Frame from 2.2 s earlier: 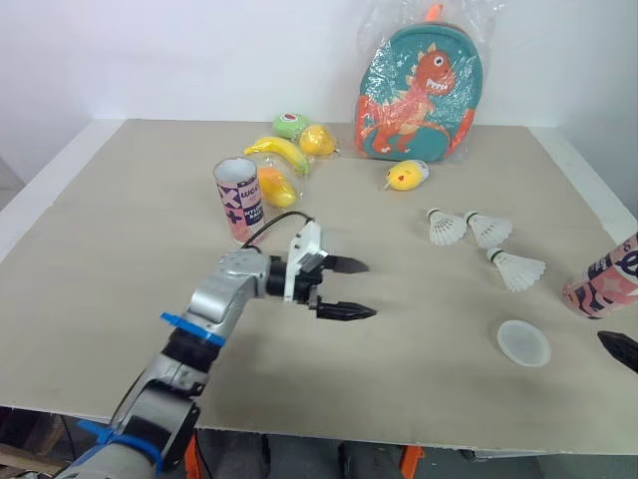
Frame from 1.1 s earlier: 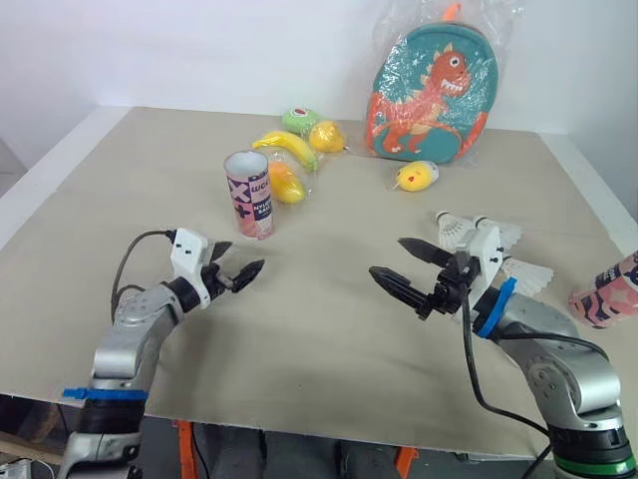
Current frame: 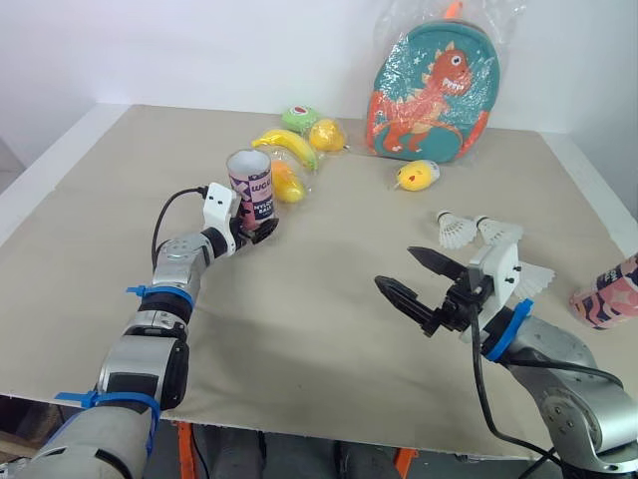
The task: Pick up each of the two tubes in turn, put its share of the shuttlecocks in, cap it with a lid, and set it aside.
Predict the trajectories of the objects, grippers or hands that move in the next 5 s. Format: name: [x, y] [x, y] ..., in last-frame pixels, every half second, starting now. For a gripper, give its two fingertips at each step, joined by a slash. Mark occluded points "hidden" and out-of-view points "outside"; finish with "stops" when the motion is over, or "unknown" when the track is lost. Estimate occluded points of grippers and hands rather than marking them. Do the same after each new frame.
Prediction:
pink patterned tube: [251, 192] [253, 192] [252, 244] [252, 288] [259, 295] [263, 295] [269, 292] [273, 290] [277, 289] [283, 292] [283, 292]
white shuttlecock: [456, 229] [456, 229] [449, 226] [446, 224] [440, 213] [394, 209] [320, 244] [286, 276] [284, 282] [290, 285] [290, 285]
white shuttlecock: [498, 233] [498, 233] [492, 229] [489, 227] [495, 229] [496, 230] hidden hidden hidden [511, 237] [511, 237]
translucent round lid: hidden hidden hidden hidden hidden hidden [535, 352] [537, 352] [545, 360] stops
left gripper: [245, 205]/[279, 219] [247, 203]/[277, 214] [243, 255]/[259, 274] [240, 298]/[246, 324] [245, 305]/[251, 331] [249, 305]/[254, 331] [255, 303]/[260, 329] [259, 302]/[264, 328] [263, 301]/[268, 328] [269, 305]/[274, 332] [269, 305]/[274, 332]
right gripper: [375, 277]/[407, 249] [376, 279]/[409, 249] [397, 257]/[432, 238] [412, 234]/[449, 225] [407, 210]/[433, 203] [377, 211]/[387, 208] [310, 261]/[316, 252] [303, 293]/[295, 240] [412, 265]/[438, 224] [518, 298]/[566, 284] [517, 294]/[562, 286]

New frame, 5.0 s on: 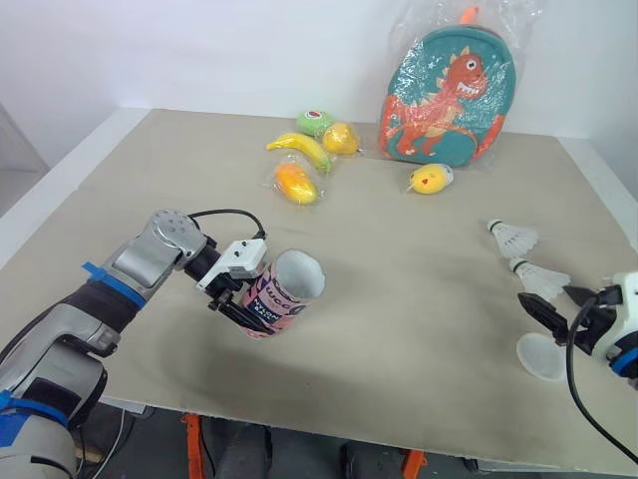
white shuttlecock: [538, 278] [541, 276] [527, 252] [462, 218] [329, 258] [294, 282] [294, 281] [294, 280] [294, 280] [295, 281] [300, 282]
white shuttlecock: [511, 237] [511, 237] [511, 237] [512, 238] [514, 238] hidden hidden [515, 238] [512, 234] [469, 222] [344, 234]
right gripper: [517, 294]/[562, 286] [518, 284]/[551, 279] [505, 259]/[520, 257] [450, 235]/[461, 230] [336, 277]/[339, 258] [341, 292]/[339, 243] [417, 272]/[434, 245] [479, 252]/[509, 245] [481, 237]/[500, 232] [455, 230]/[465, 225] [341, 259]/[344, 241]

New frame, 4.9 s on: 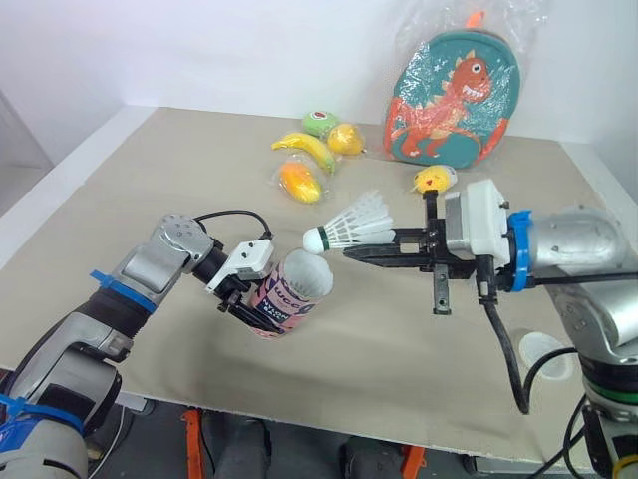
pink patterned tube: [291, 293] [291, 293] [291, 293] [291, 293] [287, 291] [288, 289] [323, 298] [367, 311] [381, 309] stops
white shuttlecock: [351, 227] [317, 266] [303, 281] [302, 281] hidden [297, 275] [330, 283] [372, 293] [385, 292] [386, 287] [390, 293]
translucent round lid: [546, 356] [547, 357] [547, 357] hidden hidden [545, 355] [544, 353] [542, 350] [541, 350] [541, 350] [500, 301]
left gripper: [278, 306]/[283, 333] [278, 306]/[284, 333] [278, 306]/[284, 333] [278, 305]/[284, 332] [276, 302]/[282, 329] [276, 302]/[282, 328] [320, 311]/[323, 341] [374, 322]/[375, 356] [390, 319]/[390, 354] [391, 314]/[392, 348] [389, 319]/[389, 352]
right gripper: [343, 252]/[349, 241] [332, 283]/[324, 243] [317, 278]/[307, 232] [300, 280]/[295, 267] [280, 293]/[277, 288] [312, 264]/[307, 258] [406, 290]/[401, 272] [516, 329]/[511, 296] [536, 336]/[535, 311] [530, 335]/[533, 325] [487, 280]/[488, 272]

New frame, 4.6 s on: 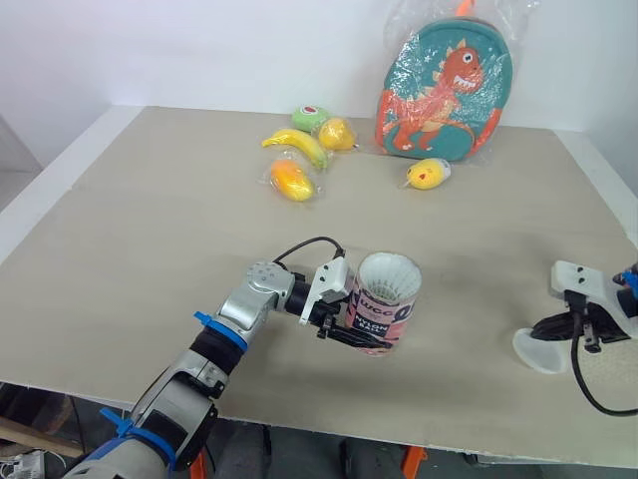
white shuttlecock: [387, 286] [391, 295] [393, 299] [393, 298] hidden hidden hidden hidden hidden hidden hidden
translucent round lid: [541, 350] [490, 289] [430, 285] [403, 288] [395, 288] [395, 278] [403, 280] [404, 287] [406, 294] [403, 295] [385, 284]
right gripper: [529, 335]/[532, 328] [477, 266]/[477, 258] [411, 261]/[409, 253] [379, 270]/[376, 263] [371, 270]/[367, 263] [374, 258]/[370, 251] [379, 264]/[375, 258] [380, 271]/[376, 265] [382, 277]/[377, 271] [379, 280]/[372, 269] [361, 277]/[340, 242]

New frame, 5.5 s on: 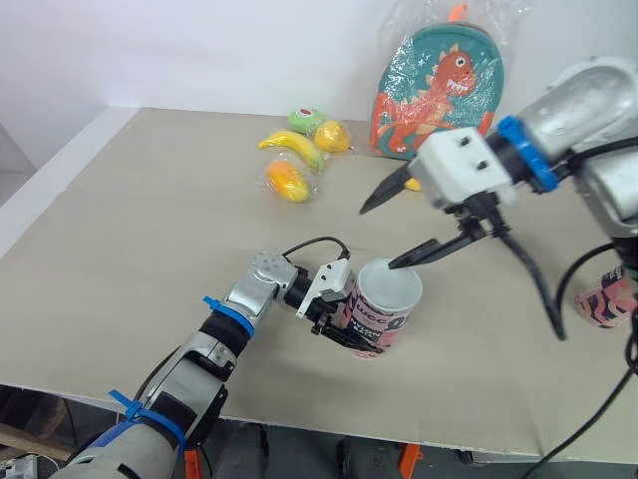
pink patterned tube: [381, 308] [380, 307] [379, 309] [379, 311] [378, 309] [378, 307] [376, 308] [373, 310] [366, 306] [468, 267] [573, 248]
translucent round lid: [389, 285] [389, 284] [390, 289] [392, 293] [389, 289] [389, 286] [387, 288] [383, 291] [372, 282] [487, 239] [605, 218]
left gripper: [385, 318]/[384, 351] [384, 316]/[383, 349] [371, 313]/[365, 350] [357, 309]/[347, 350] [322, 305]/[313, 348] [297, 292]/[287, 339] [305, 286]/[296, 335] [312, 277]/[304, 326] [315, 277]/[307, 325] [334, 267]/[327, 317] [362, 250]/[358, 299]
right gripper: [389, 265]/[360, 213] [378, 285]/[373, 279] [399, 281]/[395, 274] [421, 276]/[418, 269] [431, 299]/[431, 282] [409, 352]/[419, 305] [378, 353]/[390, 307] [354, 344]/[368, 301] [345, 337]/[357, 301] [436, 288]/[456, 266] [528, 258]/[559, 246]

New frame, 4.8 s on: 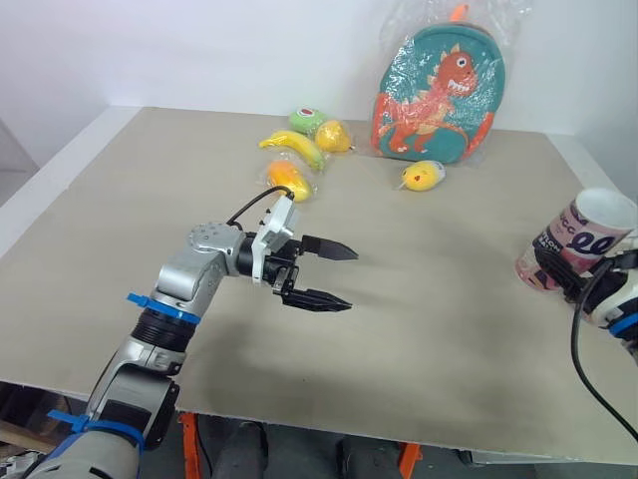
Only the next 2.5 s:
pink patterned tube: [575, 241] [569, 258] [552, 262] [548, 262] [543, 260] [551, 264]
translucent round lid: [608, 209] [600, 233] [584, 237] [580, 236] [574, 233] [583, 239]
left gripper: [359, 256]/[353, 306] [367, 241]/[365, 288] [375, 217]/[376, 261] [367, 211]/[368, 254] [318, 209]/[327, 245] [260, 249]/[279, 274]
right gripper: [534, 249]/[564, 238] [517, 270]/[550, 258] [500, 286]/[541, 276] [491, 310]/[528, 301] [442, 331]/[466, 307] [365, 344]/[383, 314]

